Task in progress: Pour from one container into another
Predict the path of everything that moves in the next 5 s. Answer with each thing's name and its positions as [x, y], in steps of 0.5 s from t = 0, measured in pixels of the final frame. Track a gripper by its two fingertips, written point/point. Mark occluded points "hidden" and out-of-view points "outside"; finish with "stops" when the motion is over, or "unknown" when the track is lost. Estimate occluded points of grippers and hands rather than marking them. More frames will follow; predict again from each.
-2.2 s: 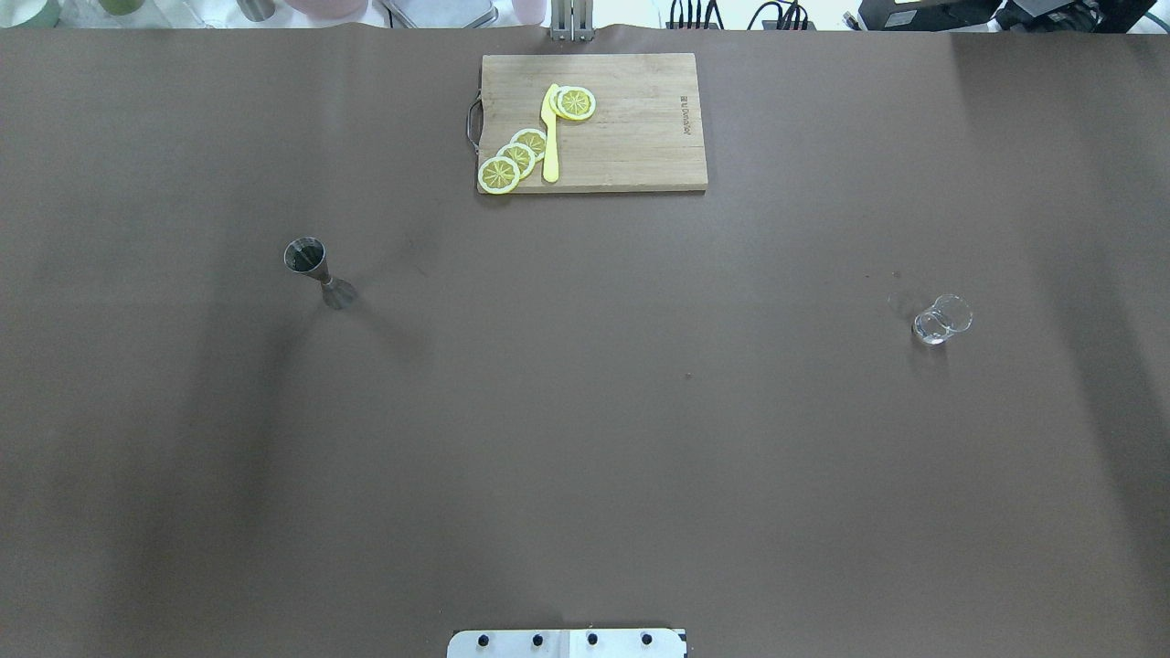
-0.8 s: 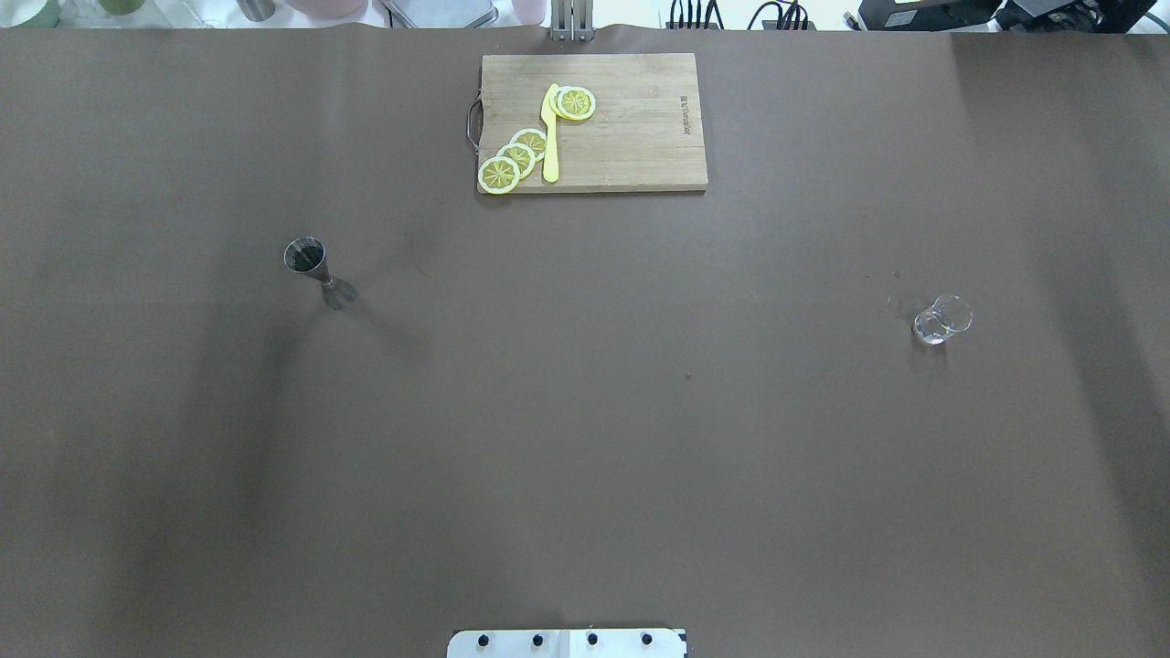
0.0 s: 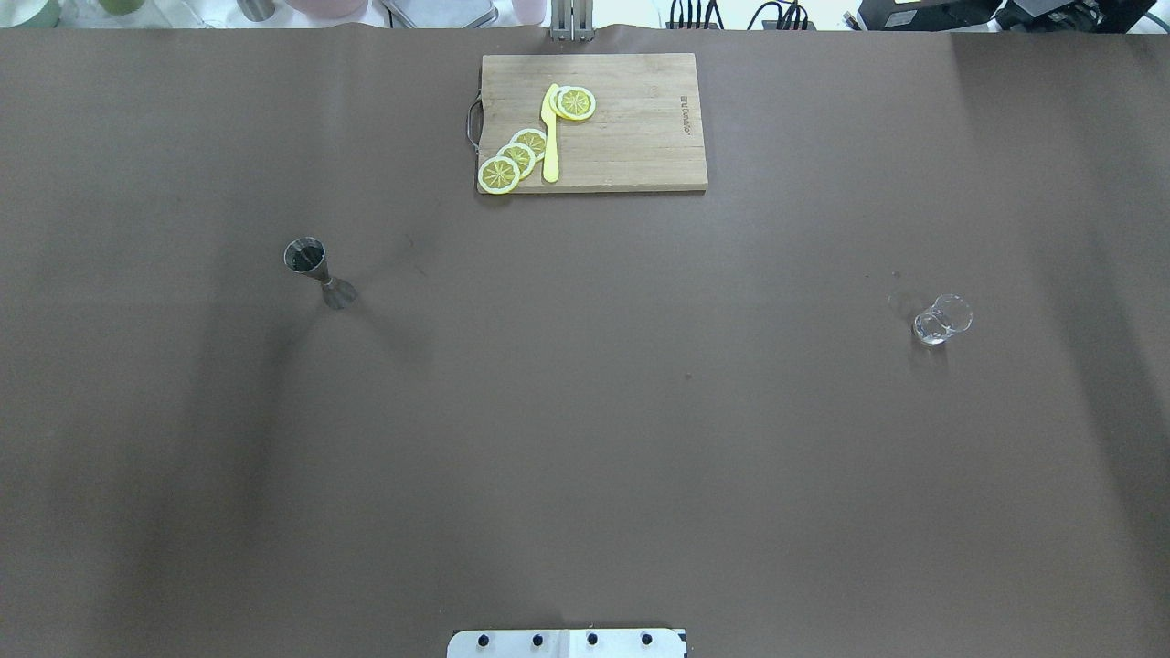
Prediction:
robot's left gripper: outside outside outside outside outside outside outside outside outside [12, 134]/[96, 108] [137, 185]/[226, 162]
robot's right gripper: outside outside outside outside outside outside outside outside outside [1168, 310]/outside [1143, 332]/outside

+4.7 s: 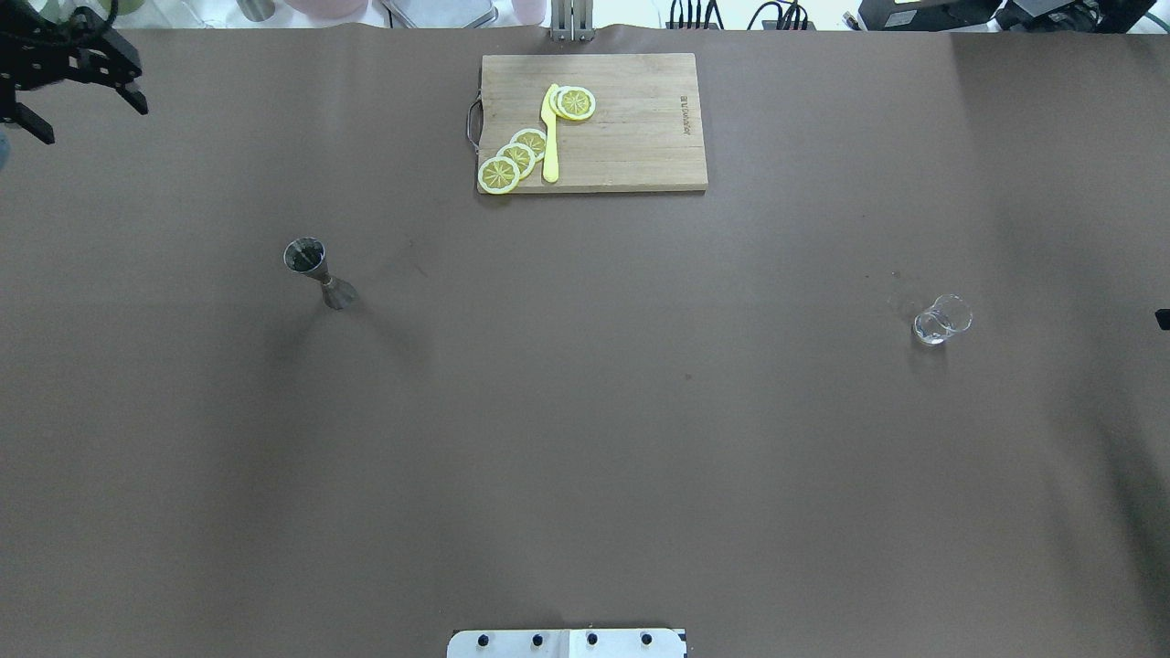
robot's left gripper: [57, 139]/[144, 114] [174, 215]/[262, 188] [207, 273]/[294, 245] [223, 329]/[308, 310] [233, 295]/[318, 282] [250, 295]/[334, 286] [277, 331]/[355, 322] [287, 338]/[359, 322] [279, 328]/[347, 312] [286, 320]/[354, 306] [284, 306]/[354, 292]
robot's right gripper: [1160, 318]/outside [1132, 342]/outside [1096, 362]/[1128, 311] [1049, 355]/[1073, 299] [1020, 359]/[1037, 300] [1001, 353]/[1015, 294] [996, 355]/[1006, 294] [992, 352]/[1001, 291] [1006, 357]/[1010, 294] [1013, 351]/[1020, 287] [1009, 345]/[1018, 283]

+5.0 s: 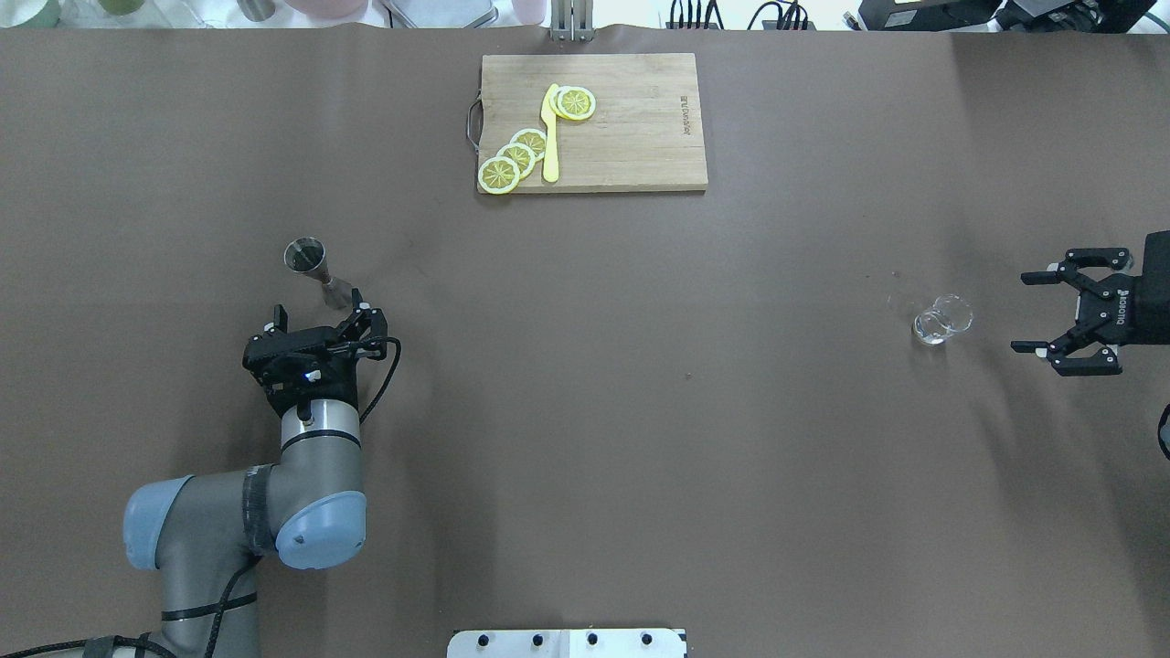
robot's left gripper: [284, 307]/[354, 293] [273, 291]/[341, 274] [290, 286]/[357, 270] [287, 276]/[351, 260] [283, 276]/[343, 258] [284, 276]/[339, 260] [284, 277]/[338, 261] [289, 275]/[342, 260] [293, 272]/[340, 258] [296, 267]/[336, 257] [299, 264]/[334, 254]
robot's right gripper: [1010, 345]/[1019, 282] [991, 366]/[993, 303] [982, 370]/[982, 309] [967, 357]/[967, 298] [958, 349]/[958, 291] [953, 344]/[954, 286] [946, 341]/[947, 283] [937, 347]/[937, 290] [932, 350]/[932, 296] [928, 347]/[928, 300] [924, 339]/[924, 308]

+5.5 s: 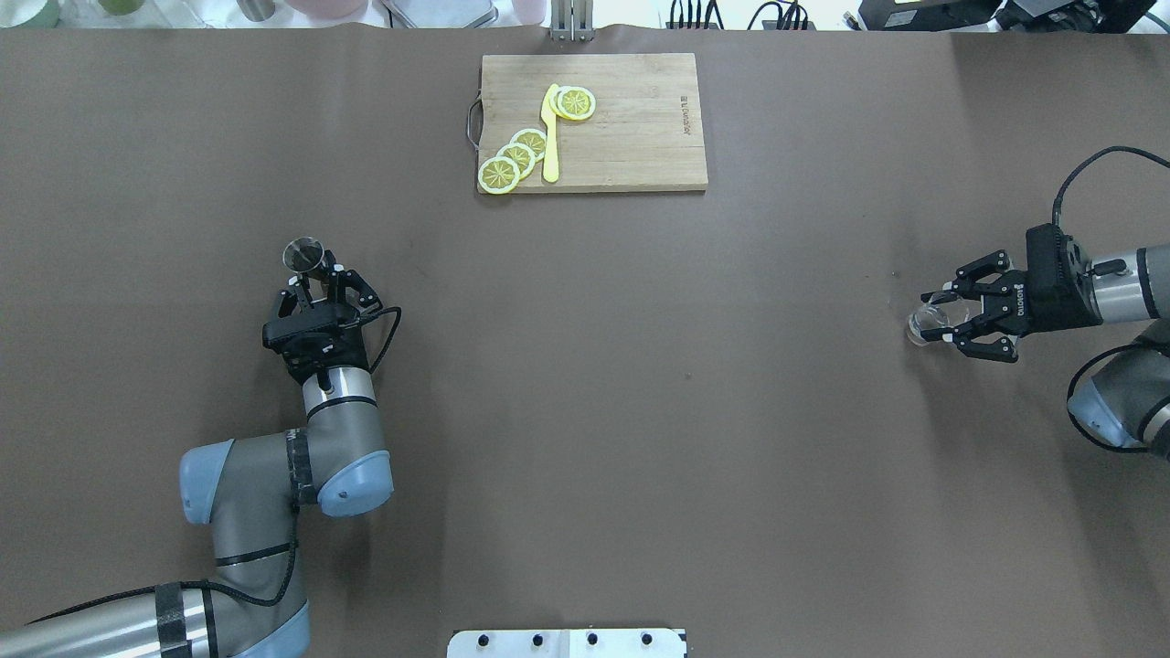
steel double-cone jigger: [316, 271] [308, 257] [299, 244] [295, 233] [319, 195] [392, 203] [471, 216] [541, 242] [609, 265] [642, 271] [643, 261]
small clear glass beaker: [936, 320] [915, 291] [894, 260] [867, 210] [833, 205] [817, 235] [809, 258] [825, 245] [835, 230] [819, 230] [788, 238]
robot's left gripper: [303, 261]/[328, 254] [304, 253]/[319, 249] [297, 237]/[312, 232] [293, 225]/[308, 221] [317, 193]/[335, 190] [390, 213]/[406, 213] [476, 225]/[492, 230] [547, 252]/[561, 259] [615, 280]/[628, 289] [644, 280]/[656, 293] [643, 267]/[654, 281]
robot's right gripper: [920, 334]/[920, 302] [903, 308]/[905, 276] [872, 276]/[875, 243] [841, 230]/[850, 195] [806, 227]/[819, 190] [785, 259]/[792, 219] [790, 292]/[787, 250] [811, 275]/[804, 233] [823, 264]/[813, 223] [811, 264]/[797, 223] [782, 270]/[767, 229]

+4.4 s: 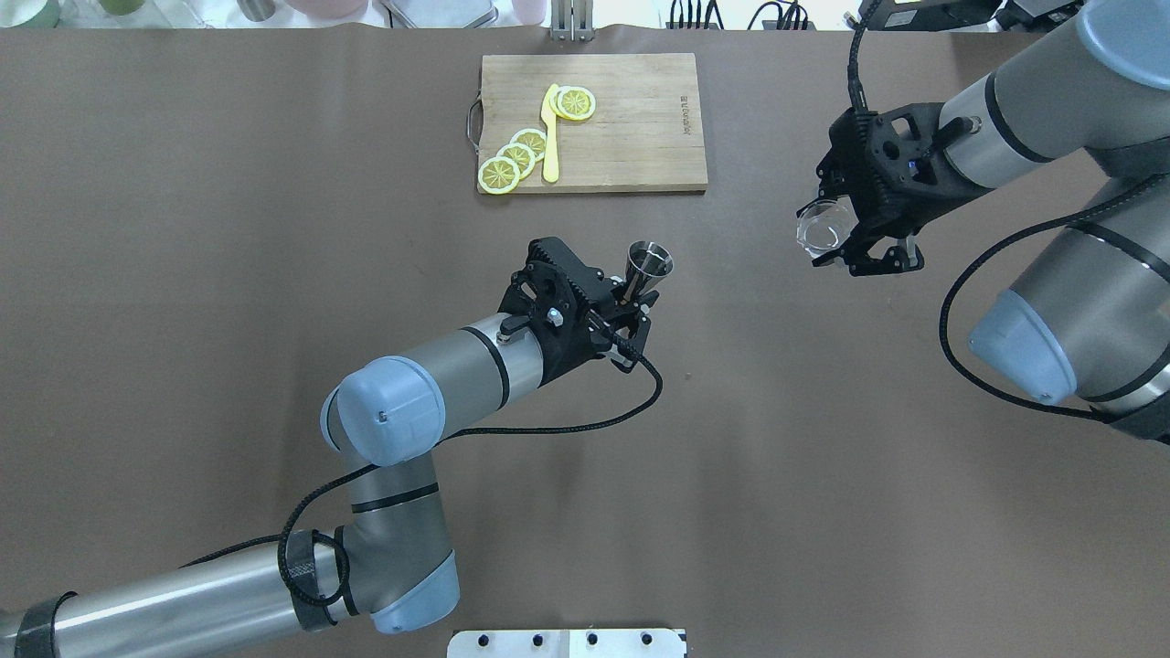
steel double-cone jigger: [642, 272] [643, 262] [644, 261] [647, 260] [648, 257] [649, 254] [648, 251] stops
small clear glass beaker: [824, 228] [793, 237] [773, 240] [750, 243] [740, 234] [729, 224] [722, 216] [718, 208] [715, 201] [719, 207] [723, 213]
robot's left gripper: [643, 283]/[655, 295] [643, 267]/[654, 282] [643, 266]/[654, 281] [648, 264]/[658, 279] [649, 261]/[660, 276] [650, 260]/[661, 275] [649, 255]/[660, 270] stops
robot's right gripper: [815, 263]/[801, 221] [786, 270]/[771, 229] [768, 273]/[755, 232] [744, 277]/[734, 235] [731, 272]/[726, 229] [724, 268]/[720, 224] [717, 259]/[713, 215] [719, 255]/[717, 210] [711, 246]/[709, 200] [718, 241]/[715, 195] [722, 249]/[717, 202]

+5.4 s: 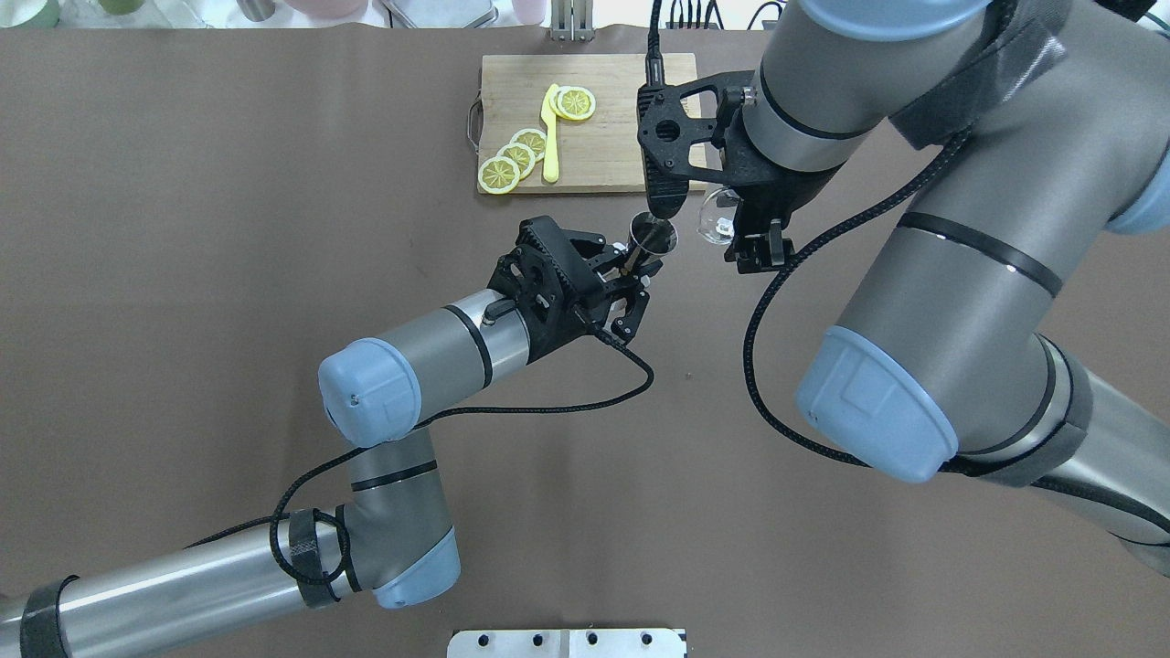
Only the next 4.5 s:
robot's right gripper: [733, 257]/[725, 210] [742, 256]/[731, 209] [740, 253]/[729, 205] [722, 241]/[711, 195] [721, 244]/[710, 198] [730, 248]/[718, 201] [729, 249]/[715, 202] [719, 250]/[704, 204] [714, 254]/[698, 209] [711, 253]/[695, 208]

